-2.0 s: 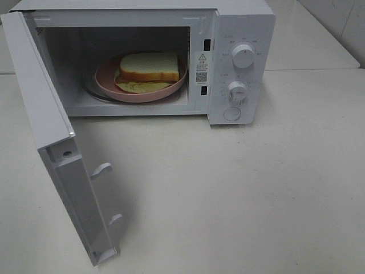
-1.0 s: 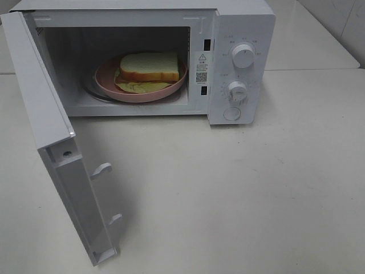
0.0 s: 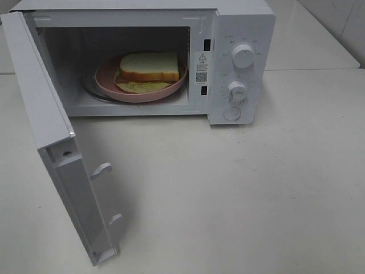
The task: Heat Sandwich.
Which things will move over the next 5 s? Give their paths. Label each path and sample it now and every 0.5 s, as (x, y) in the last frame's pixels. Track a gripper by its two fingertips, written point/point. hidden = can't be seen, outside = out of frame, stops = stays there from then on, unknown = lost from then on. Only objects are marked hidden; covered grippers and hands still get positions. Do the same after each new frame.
microwave door: (57, 137) (57, 137) (57, 137) (57, 137) (57, 137) (57, 137) (57, 137) (57, 137) (64, 133) (98, 101) (118, 77)
left gripper: outside outside outside outside outside outside outside outside (24, 72)/(26, 78) (53, 66)/(55, 72) (92, 54)/(94, 60)

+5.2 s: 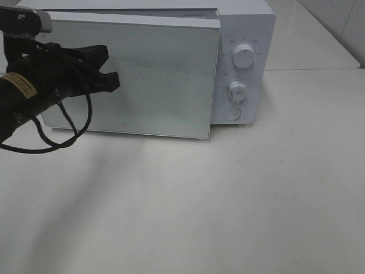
left gripper: (105, 49)/(107, 55) (134, 43)/(136, 49) (163, 38)/(165, 43) (172, 37)/(175, 43) (177, 37)/(180, 42) (161, 52)/(164, 56) (130, 81)/(170, 91) (106, 116)/(136, 124) (88, 144)/(99, 150) outside outside

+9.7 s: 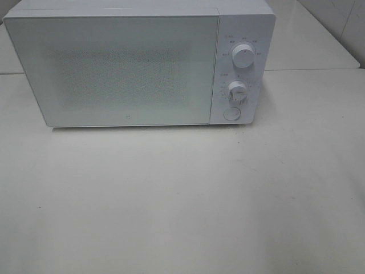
right gripper: outside (350, 70)/(362, 64) (325, 64)/(348, 58) (295, 74)/(322, 73) (268, 83)/(291, 86) (254, 85)/(278, 87) (239, 88)/(266, 89) (226, 90)/(256, 90) (220, 89)/(252, 89) (224, 89)/(249, 89) (228, 89)/(246, 90)

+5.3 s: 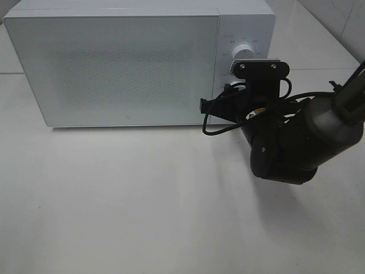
right gripper: (228, 88)/(246, 90) (230, 85)/(244, 95) (234, 82)/(240, 99) (238, 81)/(236, 100) (240, 81)/(234, 101) (240, 81)/(234, 101) (241, 77)/(234, 112) (248, 78)/(242, 119) (249, 96)/(257, 128) (231, 151)/(248, 132) (239, 196)/(251, 169)

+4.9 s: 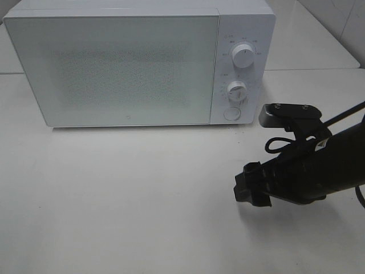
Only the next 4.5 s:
right gripper: (237, 194)/(248, 170) (248, 203)/(261, 169) (297, 198)/(330, 166) outside outside outside outside outside outside outside

